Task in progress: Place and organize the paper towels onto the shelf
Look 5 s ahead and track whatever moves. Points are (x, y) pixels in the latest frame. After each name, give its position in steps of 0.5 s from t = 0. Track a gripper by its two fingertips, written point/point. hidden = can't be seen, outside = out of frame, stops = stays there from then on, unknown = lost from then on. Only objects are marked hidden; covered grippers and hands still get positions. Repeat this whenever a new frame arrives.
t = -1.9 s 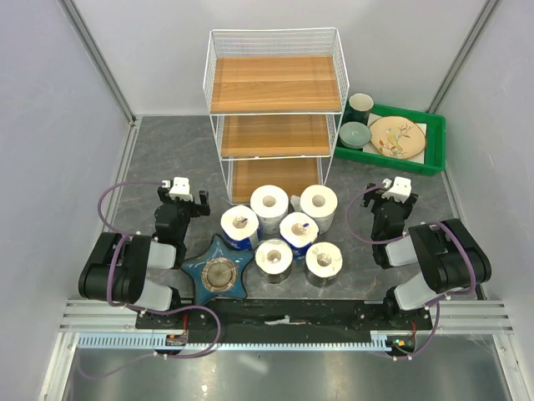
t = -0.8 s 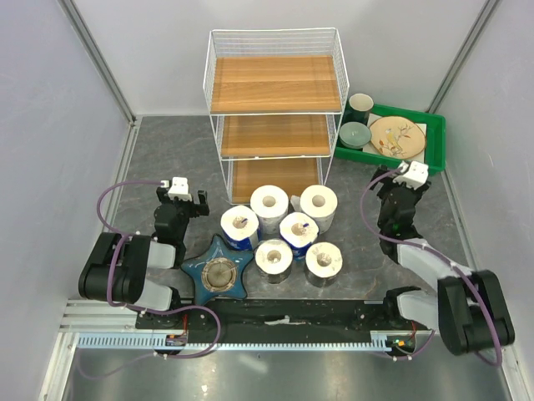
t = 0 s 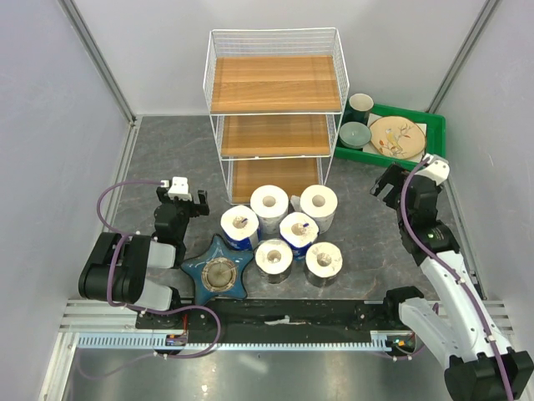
robot's right gripper: (380, 179)/(407, 192) (367, 193)/(394, 204) (355, 205)/(381, 214) (322, 217)/(349, 221) (305, 226)/(333, 227) (305, 225)/(332, 228) (305, 223)/(332, 226) (302, 225)/(328, 227) (314, 237)/(340, 238) (328, 254)/(354, 257) (329, 260)/(353, 263)

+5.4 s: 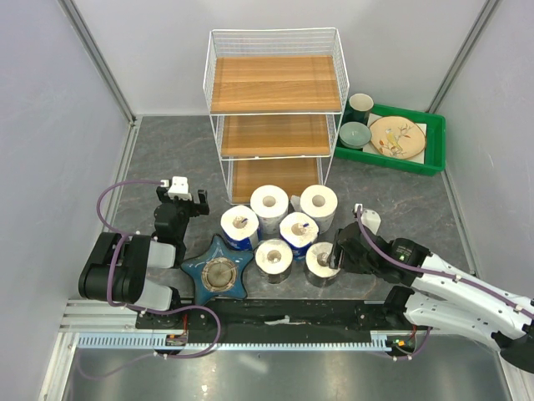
black-wrapped paper roll: (323, 264) (323, 264) (324, 262) (328, 243) (321, 199) (308, 139) (307, 92) (314, 66) (313, 63) (315, 66) (316, 72)
robot's right gripper: (329, 260)/(348, 263) (328, 261)/(345, 263) (333, 261)/(343, 263) (341, 240)/(351, 241) (333, 204)/(345, 204) (330, 132)/(343, 132) (312, 87)/(328, 86) (328, 61)/(344, 61) (328, 56)/(343, 56) (327, 64)/(341, 64) (331, 69)/(345, 69)

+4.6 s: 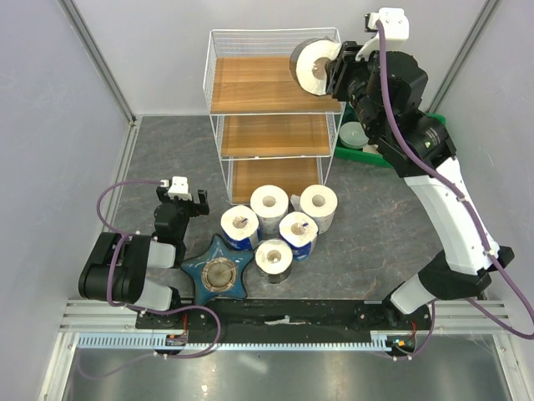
robot's left gripper: (179, 188)/(205, 190) (179, 188)/(205, 190) (179, 188)/(205, 190) (179, 188)/(205, 190) (179, 188)/(205, 190) (179, 188)/(205, 190) (179, 188)/(205, 190) (170, 184)/(197, 183) (163, 183)/(188, 173) (183, 194)/(206, 189) (207, 232)/(225, 232)
robot's right gripper: (331, 63)/(345, 63) (330, 71)/(344, 71) (330, 72)/(344, 71) (326, 69)/(347, 69) (319, 65)/(343, 65) (316, 60)/(344, 59) (324, 76)/(353, 74) (328, 179)/(350, 178) (346, 196)/(367, 197) (351, 211)/(371, 214) (351, 227)/(371, 232)

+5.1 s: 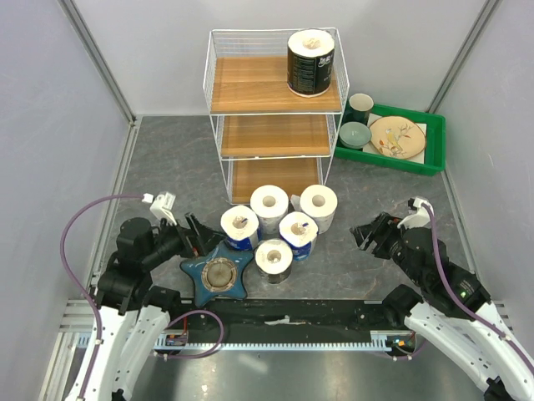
black-wrapped paper roll: (274, 261) (274, 261) (274, 261) (274, 261) (274, 261) (274, 261) (272, 253) (258, 181) (234, 66) (254, 53) (253, 67)
robot's left gripper: (206, 234)/(225, 233) (230, 220)/(253, 223) (244, 246)/(274, 252) (236, 251)/(262, 253) (247, 252)/(272, 254) (255, 253)/(272, 255) (255, 247)/(265, 248) (234, 182)/(245, 183) (205, 71)/(221, 71) (224, 42)/(239, 43) (232, 59)/(245, 61)

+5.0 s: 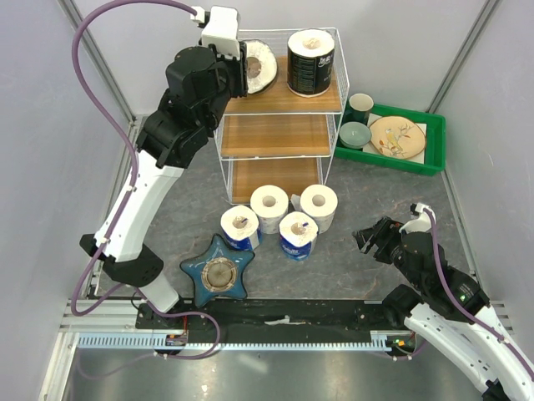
robot's left gripper: (232, 59)/(245, 61) (231, 59)/(244, 61) (226, 58)/(244, 60) (222, 56)/(247, 59) (212, 51)/(241, 52) (221, 47)/(249, 48) (229, 45)/(257, 46) (214, 44)/(248, 44) (189, 59)/(225, 60) (169, 73)/(206, 73) (171, 77)/(208, 77)
robot's right gripper: (354, 232)/(374, 238) (354, 232)/(374, 238) (354, 232)/(374, 238) (354, 232)/(374, 238) (354, 232)/(374, 238) (354, 232)/(374, 238) (354, 232)/(374, 238) (354, 232)/(374, 238) (350, 206)/(373, 211) (363, 92)/(402, 99) (375, 35)/(417, 42)

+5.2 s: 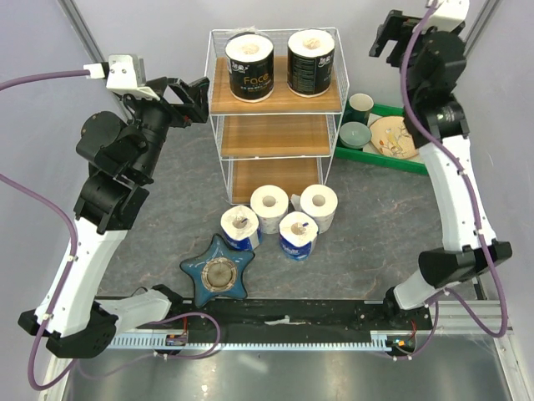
black-wrapped paper roll: (310, 63) (310, 63) (310, 63) (310, 63) (307, 63) (303, 64) stops
robot's left gripper: (169, 77)/(206, 78) (168, 78)/(206, 79) (168, 78)/(206, 80) (168, 78)/(206, 79) (165, 78)/(203, 79) (165, 78)/(203, 79) (165, 78)/(202, 79) (168, 79)/(205, 80) (170, 77)/(208, 77) (178, 66)/(215, 67) (193, 67)/(229, 67)
robot's right gripper: (383, 27)/(422, 32) (363, 34)/(393, 37) (346, 26)/(378, 26) (337, 37)/(371, 35) (331, 40)/(365, 37) (326, 42)/(360, 37) (321, 47)/(354, 40) (324, 52)/(358, 46) (369, 45)/(408, 50) (403, 97)/(440, 104) (416, 131)/(453, 137)

